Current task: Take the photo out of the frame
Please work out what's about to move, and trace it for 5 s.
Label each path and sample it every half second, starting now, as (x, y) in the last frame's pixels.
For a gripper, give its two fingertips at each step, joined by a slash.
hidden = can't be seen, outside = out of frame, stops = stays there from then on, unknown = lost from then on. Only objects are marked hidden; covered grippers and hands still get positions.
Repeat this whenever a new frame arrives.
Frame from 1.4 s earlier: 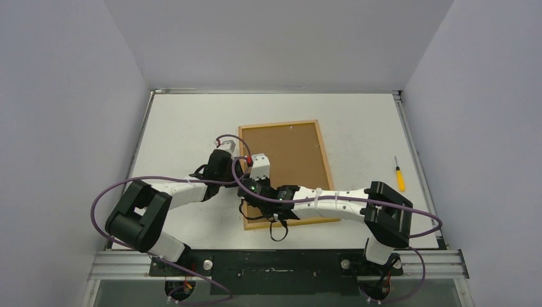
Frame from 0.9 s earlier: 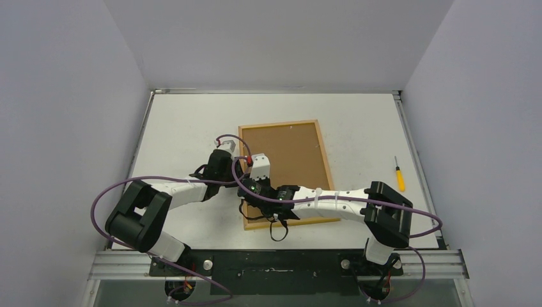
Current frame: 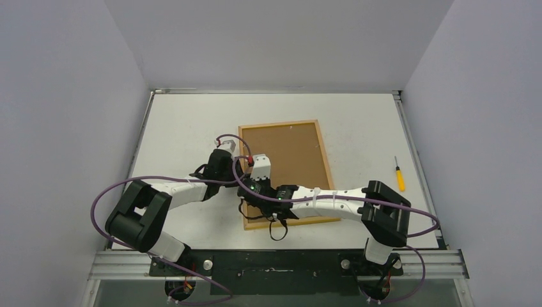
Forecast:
robot's right gripper: (249, 190)/(253, 190) (256, 188)/(260, 188) (257, 188)/(261, 188) (259, 184)/(262, 183) (300, 171)/(304, 171) (321, 177)/(325, 177) (322, 182)/(326, 182) (322, 184)/(326, 184) (321, 184)/(325, 184) (323, 187)/(327, 187) (319, 180)/(323, 180)

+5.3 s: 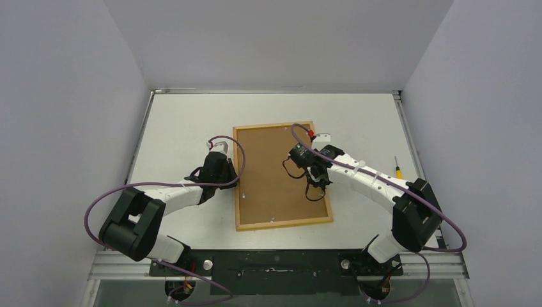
robot's right gripper: (320, 180)/(323, 180) (320, 181)/(324, 181) (319, 182)/(323, 182) (318, 183)/(322, 183) (317, 183)/(321, 183) (316, 186)/(320, 185) (315, 193)/(319, 192) (317, 199)/(321, 197) (310, 193)/(314, 192) (315, 193)/(319, 192) (318, 195)/(322, 194)

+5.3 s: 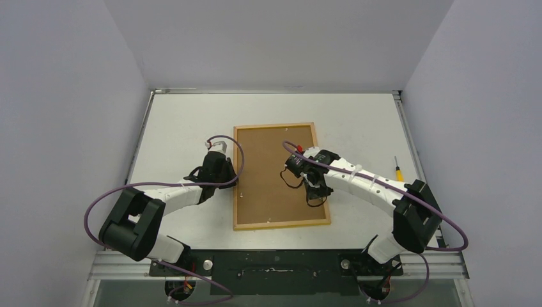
thin dark screwdriver: hidden hidden hidden hidden hidden hidden hidden (296, 169) (281, 175) (272, 173) (269, 175)
robot's left gripper: (233, 178)/(237, 178) (231, 178)/(236, 177) (231, 178)/(235, 177) (231, 177)/(235, 177) (231, 177)/(235, 177) (230, 179)/(235, 178) (227, 176)/(239, 174) (231, 172)/(245, 172) (248, 177)/(259, 179) (253, 178)/(263, 181) (247, 172)/(257, 174)
robot's right gripper: (319, 196)/(323, 195) (316, 199)/(320, 198) (315, 200)/(319, 199) (305, 200)/(309, 199) (310, 194)/(314, 193) (313, 167)/(317, 167) (311, 158)/(315, 158) (291, 168)/(294, 168) (272, 181)/(274, 180) (266, 171)/(269, 170) (266, 176)/(268, 176)

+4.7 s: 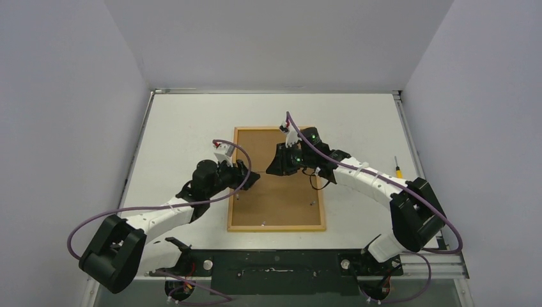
thin dark screwdriver: (271, 171) (267, 179) (266, 174) (271, 162) (304, 150) (310, 149) hidden hidden hidden hidden hidden
robot's left gripper: (249, 172)/(259, 175) (247, 174)/(257, 176) (250, 175)/(258, 176) (245, 174)/(254, 175) (227, 175)/(242, 173) (223, 177)/(238, 176) (221, 175)/(234, 173) (225, 172)/(239, 169) (226, 174)/(238, 172) (228, 172)/(235, 171) (230, 171)/(234, 170)
robot's right gripper: (267, 171)/(270, 170) (264, 179)/(266, 178) (263, 174)/(265, 173) (267, 163)/(270, 162) (301, 147)/(305, 147) (309, 143)/(312, 143) (315, 150)/(318, 150) stops

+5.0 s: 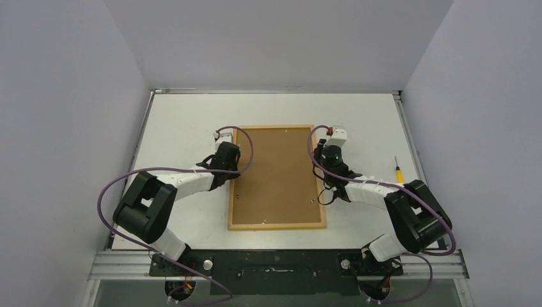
thin dark screwdriver: hidden (318, 150) (319, 150) (319, 149) (319, 149) (319, 148) (318, 147) (314, 146) (296, 146) (278, 145) (263, 145)
robot's left gripper: (230, 171)/(234, 170) (232, 170)/(235, 170) (232, 170)/(235, 170) (232, 170)/(235, 170) (231, 170)/(235, 170) (232, 170)/(235, 170) (232, 170)/(235, 170) (232, 170)/(236, 170) (237, 171)/(241, 171) (237, 175)/(248, 175) (235, 172)/(244, 172)
robot's right gripper: (317, 150)/(320, 150) (318, 146)/(321, 147) (319, 145)/(323, 146) (319, 145)/(322, 145) (315, 144)/(318, 144) (319, 145)/(322, 146) (316, 143)/(319, 143) (317, 143)/(320, 144) (312, 141)/(315, 141) (280, 142)/(283, 141) (260, 145)/(263, 144)

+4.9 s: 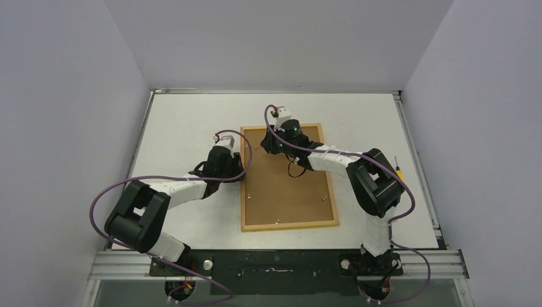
thin dark screwdriver: (263, 145) (259, 143) (255, 141) (256, 137) (257, 138) (265, 137) (283, 131) (293, 128) hidden hidden hidden
robot's right gripper: (262, 143)/(265, 142) (255, 145)/(257, 144) (253, 139)/(256, 138) (253, 137)/(255, 136) (254, 141)/(256, 140) (255, 140)/(258, 140) (283, 128)/(286, 128) (291, 126)/(295, 126) (297, 123)/(301, 123) stops

